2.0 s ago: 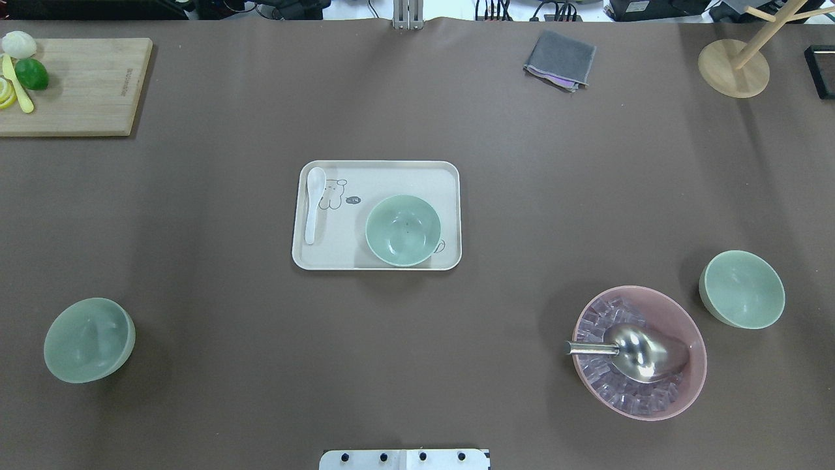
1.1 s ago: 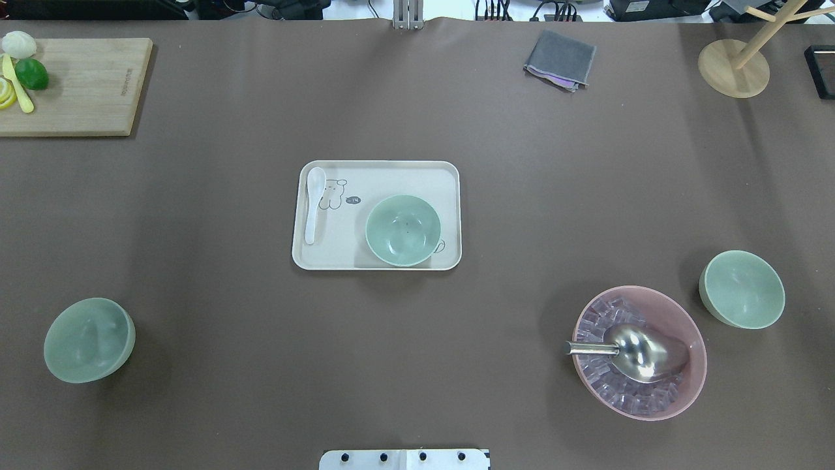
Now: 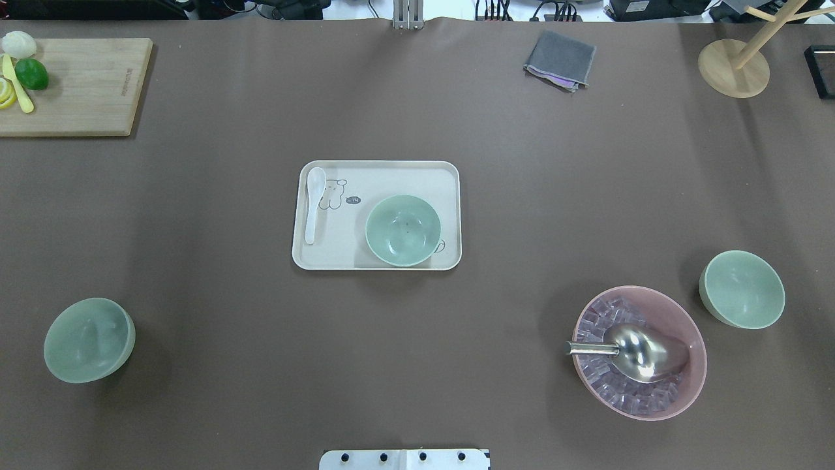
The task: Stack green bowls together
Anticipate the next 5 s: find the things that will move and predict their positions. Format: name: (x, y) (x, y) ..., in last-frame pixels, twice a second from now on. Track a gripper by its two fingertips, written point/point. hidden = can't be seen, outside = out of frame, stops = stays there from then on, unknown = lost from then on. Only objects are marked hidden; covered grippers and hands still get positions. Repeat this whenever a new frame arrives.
robot's left gripper: outside outside outside outside outside outside outside outside (3, 280)/(52, 277) (18, 310)/(66, 310) (30, 322)/(69, 322)

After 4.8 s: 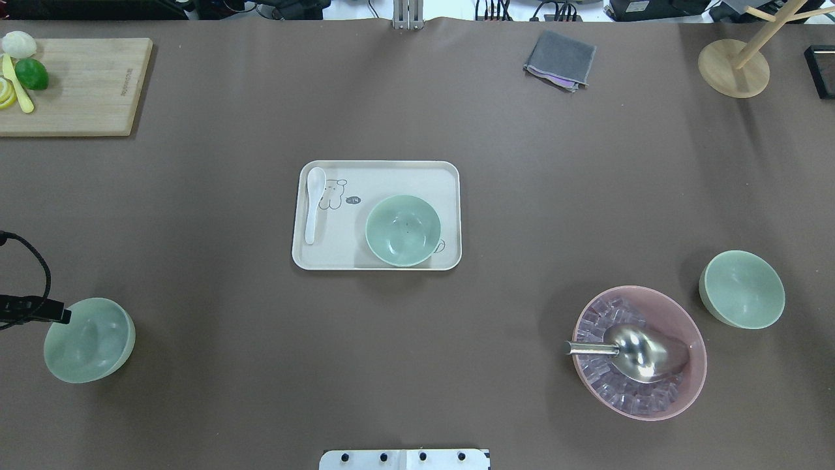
light green bowl: (90, 341) (90, 341) (90, 341) (89, 340) (88, 340) (86, 336) (77, 315) (133, 236) (221, 173) (256, 159) (269, 159)
robot's left gripper: (25, 318)/(68, 318) (37, 328)/(71, 328) (48, 329)/(64, 330) (50, 331)/(61, 331) (51, 332)/(56, 332) (47, 335)/(49, 335) (38, 307)/(40, 306) (94, 239)/(96, 238) (176, 175)/(179, 174) (220, 171)/(222, 170) (222, 172)/(225, 171)
robot's right gripper: outside outside outside outside outside outside outside (808, 213)/outside (788, 249)/outside (759, 264)/(808, 263) (751, 276)/(796, 274)

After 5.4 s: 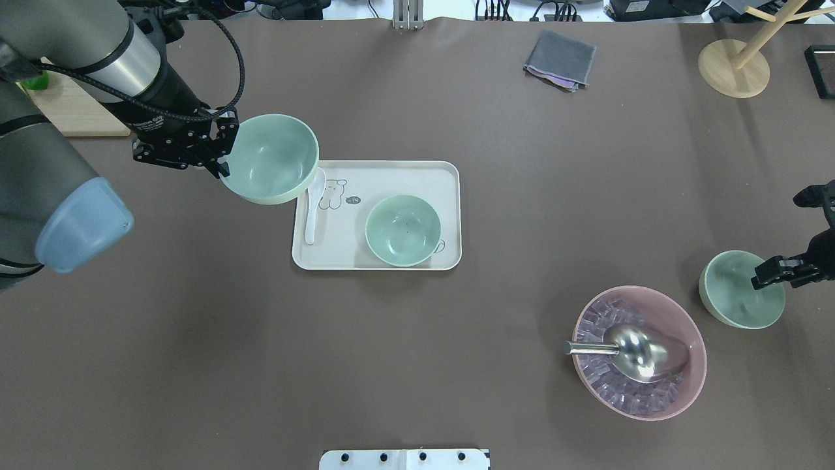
light green bowl: (269, 159) (270, 161) (270, 162) (271, 163) (300, 182) (344, 200) (385, 209) (398, 218) (405, 226) stops
light green bowl: (742, 290) (742, 290) (741, 291) (740, 291) (749, 265) (750, 251) (745, 240) (739, 234) stops
robot's left gripper: (222, 172)/(225, 171) (222, 172)/(224, 171) (221, 172)/(224, 171) (227, 178)/(229, 178) (259, 195)/(261, 194) (304, 212)/(306, 211) (342, 220)/(344, 219) (359, 225)/(361, 224) (365, 236)/(366, 235) stops
robot's right gripper: (759, 284)/(798, 283) (775, 292)/(790, 291) (783, 294)/(787, 294) (780, 287)/(783, 287) (792, 266)/(795, 266) (791, 252)/(794, 252) (788, 244)/(791, 245) (782, 237)/(785, 237) stops

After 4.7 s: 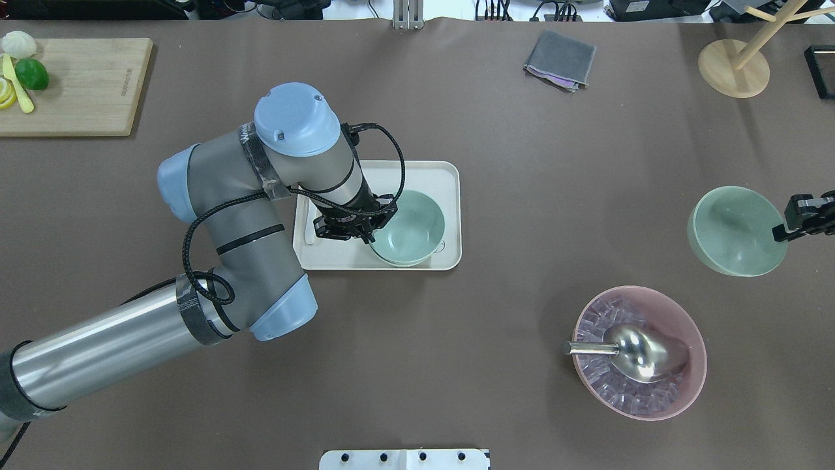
light green bowl: (737, 231) (737, 231) (737, 231) (737, 231) (737, 231) (737, 231) (737, 231) (737, 231) (737, 231) (735, 226) (730, 215)
robot's left gripper: (368, 237)/(370, 236) (368, 236)/(370, 235) (368, 236)/(370, 235) (368, 234)/(370, 233) (368, 233)/(369, 233) (368, 233)/(370, 233) (367, 232)/(369, 231) (367, 232)/(368, 231) (367, 232)/(369, 231) (366, 232)/(371, 230) (343, 229)/(389, 215)

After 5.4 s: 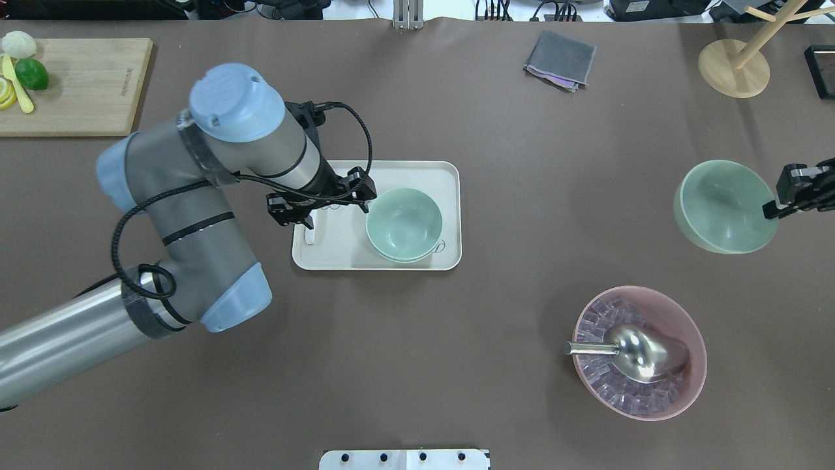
light green bowl: (727, 206) (586, 195) (469, 192) (417, 208) (408, 214) (403, 213) stops
robot's left gripper: (289, 214)/(340, 202) (199, 191)/(254, 186) (170, 180)/(226, 177) stops
robot's right gripper: (756, 199)/(759, 199) (628, 180)/(631, 181) (501, 193)/(504, 193) (458, 209)/(460, 209) (448, 216)/(451, 216) (442, 214)/(445, 214) (443, 216)/(445, 216) stops

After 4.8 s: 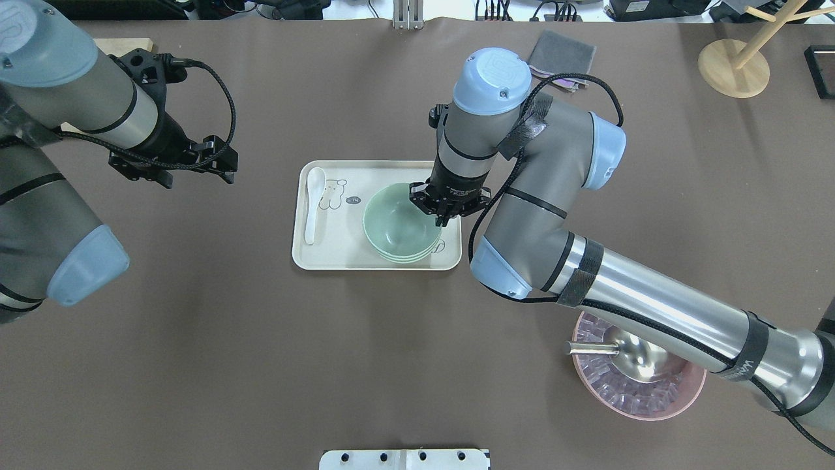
robot's left gripper: (173, 181)/(229, 177) (173, 181)/(229, 178) (174, 181)/(229, 178) (159, 170)/(216, 166) (51, 138)/(111, 139) outside outside outside outside stops
robot's right gripper: (440, 221)/(443, 221) (439, 221)/(442, 221) (429, 211)/(449, 212) (441, 160)/(493, 170) (562, 131)/(617, 140) (769, 136)/(826, 134) outside outside outside outside outside

